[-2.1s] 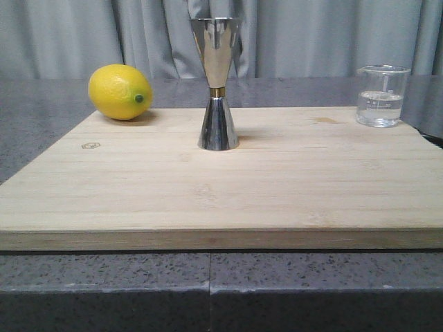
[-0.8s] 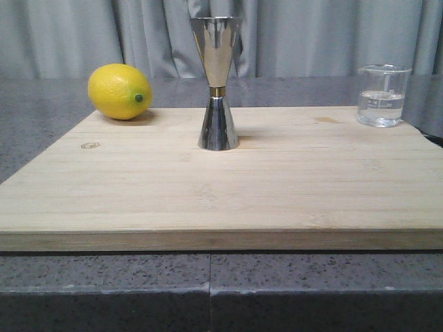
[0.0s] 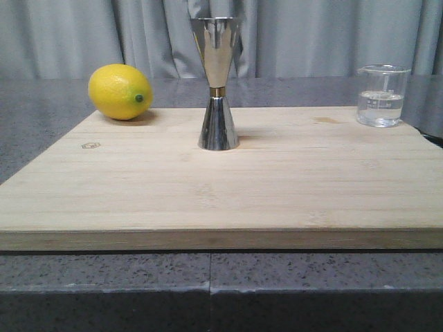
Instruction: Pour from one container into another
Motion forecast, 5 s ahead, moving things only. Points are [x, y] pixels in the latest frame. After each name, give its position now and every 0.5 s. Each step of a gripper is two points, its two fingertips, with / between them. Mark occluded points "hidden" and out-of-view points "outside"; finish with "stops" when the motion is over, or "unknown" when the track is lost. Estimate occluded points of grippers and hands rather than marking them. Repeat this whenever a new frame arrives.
robot's left gripper: outside outside outside outside outside outside outside outside [104, 39]/[113, 38] [180, 69]/[190, 72] [230, 84]/[242, 90]

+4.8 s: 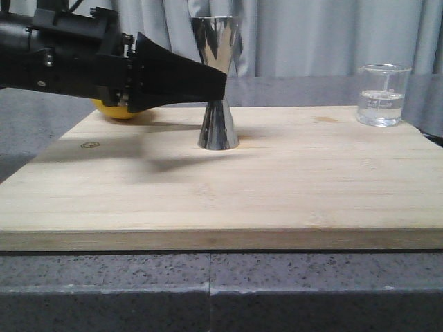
robot's left gripper: [209, 81]/[220, 86] [241, 93]/[253, 101] [242, 96]/[252, 102] [245, 98]/[248, 100] [245, 96]/[248, 99] [246, 90]/[250, 94] stops
robot's right gripper: outside outside outside outside outside outside outside outside outside [417, 30]/outside [368, 75]/[420, 72]

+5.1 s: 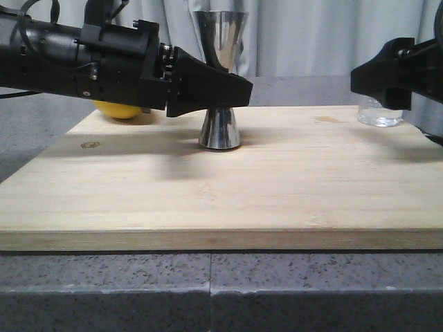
small clear glass beaker: [381, 95] [381, 95] [381, 95] [378, 95] [374, 94] [369, 79] [355, 33] [316, 13] [291, 0] [284, 0] [272, 0]
robot's right gripper: [362, 79]/[414, 76] [339, 99]/[386, 95] [335, 104]/[378, 100] [340, 100]/[373, 97] [341, 99]/[368, 96] [339, 85]/[365, 80] [318, 36]/[342, 29] [283, 19]/[301, 10] [257, 3]/outside [254, 4]/outside [247, 4]/outside

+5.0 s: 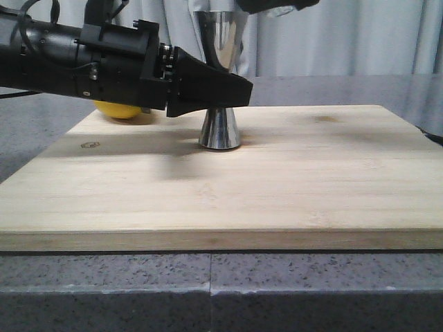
small clear glass beaker: [272, 0] [267, 1] [262, 1] [260, 3] [261, 5] [262, 6] [262, 6] [262, 6] [254, 0] [251, 0] [249, 0]
robot's right gripper: [247, 4]/outside [243, 13]/outside [246, 15]/outside [246, 16]/outside [242, 23]/outside [243, 23]/outside [245, 24]/outside [246, 24]/outside [242, 11]/outside [238, 5]/outside [239, 5]/outside

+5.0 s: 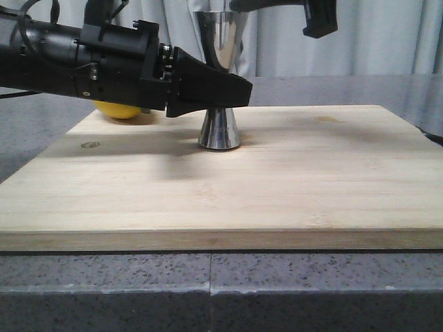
small clear glass beaker: [249, 0] [249, 0] [251, 0] [251, 0] [248, 0] hidden [376, 50] [368, 77] [360, 94] stops
robot's right gripper: [239, 5]/outside [240, 5]/outside [240, 5]/outside [240, 5]/outside outside outside [335, 46]/[358, 41] [331, 89]/[353, 84] [325, 100]/[346, 96] [327, 76]/[361, 69] outside

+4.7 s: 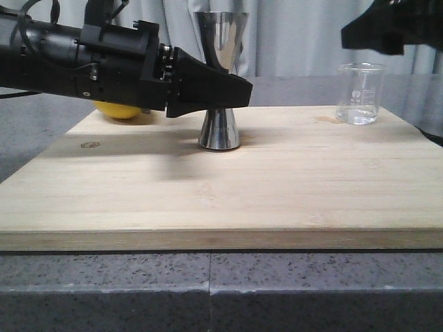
robot's left gripper: [246, 90]/[249, 94] [246, 90]/[249, 94] [246, 90]/[249, 94] [246, 91]/[249, 94] [246, 91]/[249, 94] [246, 91]/[249, 94] [245, 89]/[251, 96] [243, 86]/[254, 98] [221, 80]/[232, 92] [153, 48]/[161, 58] outside
robot's right gripper: [352, 39]/[392, 36] outside outside outside outside outside stops

